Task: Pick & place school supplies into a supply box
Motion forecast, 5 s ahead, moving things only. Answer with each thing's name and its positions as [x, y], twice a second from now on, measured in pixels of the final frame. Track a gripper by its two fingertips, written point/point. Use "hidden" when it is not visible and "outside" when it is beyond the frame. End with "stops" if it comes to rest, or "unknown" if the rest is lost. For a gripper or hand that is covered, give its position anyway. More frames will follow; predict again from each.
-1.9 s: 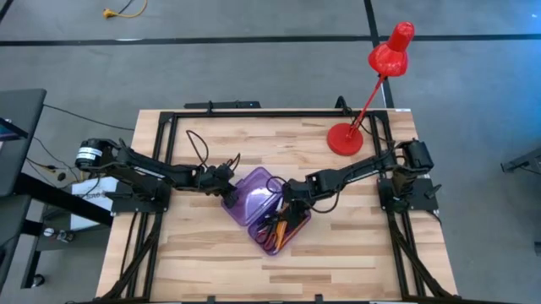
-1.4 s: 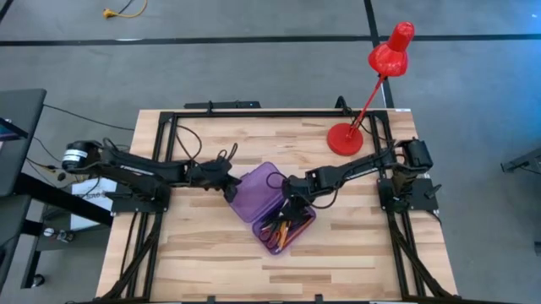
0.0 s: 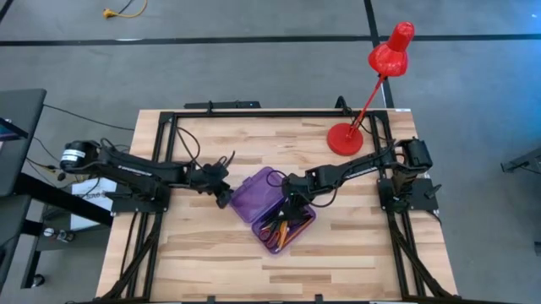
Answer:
robot's left gripper: [230, 187]/[233, 191] [227, 194]/[233, 201] [235, 196]/[241, 204] [237, 197]/[243, 204] [245, 200]/[250, 207] [253, 200]/[256, 205] [253, 202]/[255, 207] [253, 201]/[255, 207] [254, 199]/[256, 205] [259, 197]/[259, 202] [260, 197]/[260, 203]
robot's right gripper: [293, 205]/[294, 203] [292, 205]/[293, 204] [292, 206]/[294, 204] [292, 206]/[294, 205] [291, 208]/[292, 206] [292, 206]/[293, 205] [291, 202]/[293, 201] [308, 219]/[309, 217] [318, 243]/[320, 241] [310, 238]/[311, 236] [304, 227]/[305, 226]

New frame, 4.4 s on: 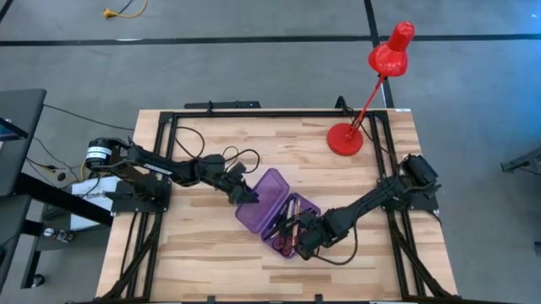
purple supply box: [277, 214] [276, 211] [274, 205] [274, 204] [276, 204] [275, 204] stops
robot's left gripper: [259, 196]/[259, 202] [260, 198]/[260, 203] [262, 194]/[261, 200] [261, 191]/[260, 195] [260, 192]/[258, 197] [261, 191]/[258, 197] [262, 194]/[258, 200] [259, 200]/[256, 207] [259, 199]/[257, 207] [253, 196]/[254, 206] [249, 189]/[251, 200]
robot's right gripper: [311, 238]/[313, 237] [306, 231]/[307, 229] [296, 217]/[298, 215] [297, 218]/[298, 217] [298, 218]/[300, 216] [298, 219]/[299, 217] [294, 219]/[295, 217] [289, 213]/[290, 212] [302, 211]/[303, 209] [279, 209]/[280, 207] [280, 210]/[282, 208]

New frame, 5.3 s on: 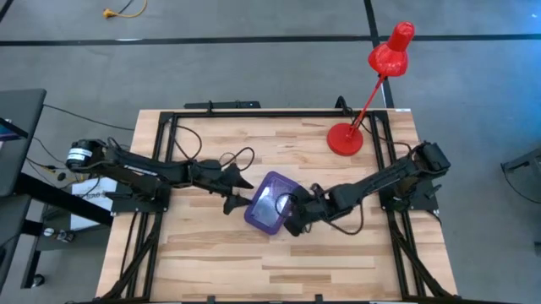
purple supply box: [273, 203] [273, 203] [274, 203] [272, 203] [271, 201] [269, 200] [268, 199] [266, 199] stops
robot's left gripper: [253, 189]/[254, 202] [265, 198]/[265, 213] [266, 198]/[266, 214] [264, 197]/[265, 212] [264, 196]/[264, 204] [262, 198]/[262, 200] [261, 202]/[261, 202] [260, 198]/[260, 198] [260, 196]/[260, 196] [233, 141]/[233, 141] [214, 135]/[214, 135]
robot's right gripper: [290, 209]/[291, 208] [293, 215]/[295, 214] [292, 214]/[292, 214] [290, 211]/[290, 211] [289, 210]/[289, 210] [287, 206]/[287, 206] [282, 208]/[282, 208] [290, 206]/[290, 206] [290, 201]/[290, 201] [302, 178]/[302, 178] [325, 152]/[325, 152]

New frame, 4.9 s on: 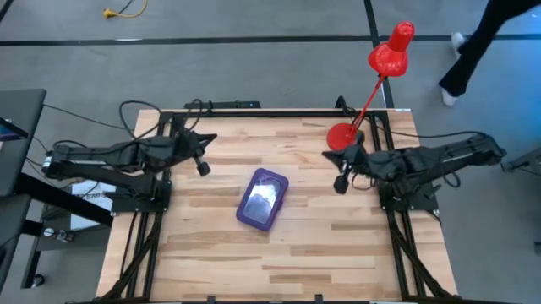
robot's left gripper: [218, 135]/[218, 135] [205, 141]/[205, 141] [192, 142]/[192, 142] [195, 151]/[195, 151] [205, 160]/[205, 160] [209, 167]/[209, 167] [206, 160]/[206, 160] [208, 165]/[208, 165] [202, 162]/[202, 162] [208, 176]/[208, 176] [209, 176]/[209, 176]
robot's right gripper: [321, 154]/[321, 154] [326, 157]/[326, 157] [328, 164]/[328, 164] [334, 163]/[334, 163] [340, 166]/[340, 166] [345, 173]/[345, 173] [339, 181]/[339, 181] [334, 175]/[334, 175] [346, 161]/[346, 161] [341, 170]/[341, 170] [340, 175]/[340, 175]

